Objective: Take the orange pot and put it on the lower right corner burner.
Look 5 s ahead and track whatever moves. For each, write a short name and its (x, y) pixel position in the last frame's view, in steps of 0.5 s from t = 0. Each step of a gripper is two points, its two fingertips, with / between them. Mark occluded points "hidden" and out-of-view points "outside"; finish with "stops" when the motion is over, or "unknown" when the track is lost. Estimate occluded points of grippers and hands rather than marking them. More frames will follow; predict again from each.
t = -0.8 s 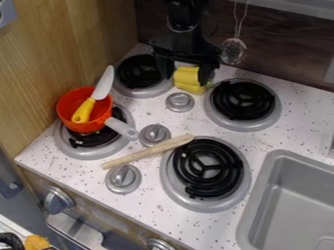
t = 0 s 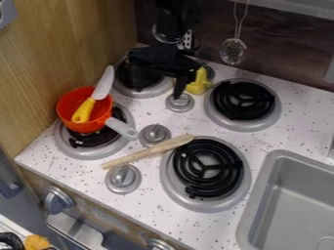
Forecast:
orange pot with gray handle: (90, 112) (90, 112) (90, 112) (91, 112) (92, 112) (98, 118) (108, 114) (153, 120) (181, 133) (210, 147) (217, 153)
toy knife with yellow handle: (94, 95) (94, 95) (94, 95) (95, 95) (95, 97) (101, 101) (111, 97) (151, 102) (177, 116) (203, 129) (209, 135)
black robot gripper: (138, 90)/(176, 99) (123, 98)/(159, 105) (107, 106)/(142, 111) (103, 111)/(135, 119) (104, 118)/(120, 125) (111, 121)/(121, 124) (124, 116)/(134, 117) (169, 122)/(179, 123) (195, 137)/(206, 136) (222, 152)/(233, 149) (226, 156)/(242, 154)

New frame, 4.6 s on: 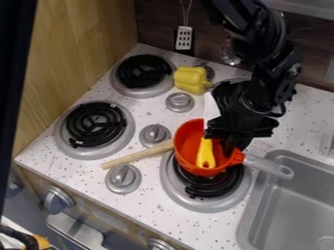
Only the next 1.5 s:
orange pot with gray handle: (216, 149) (217, 154) (219, 160) (221, 165)
toy knife with yellow handle: (209, 132) (209, 136) (210, 141) (211, 146)
black robot gripper: (228, 154)/(238, 152) (226, 156)/(244, 154) (224, 158)/(249, 156) (222, 159)/(255, 158)

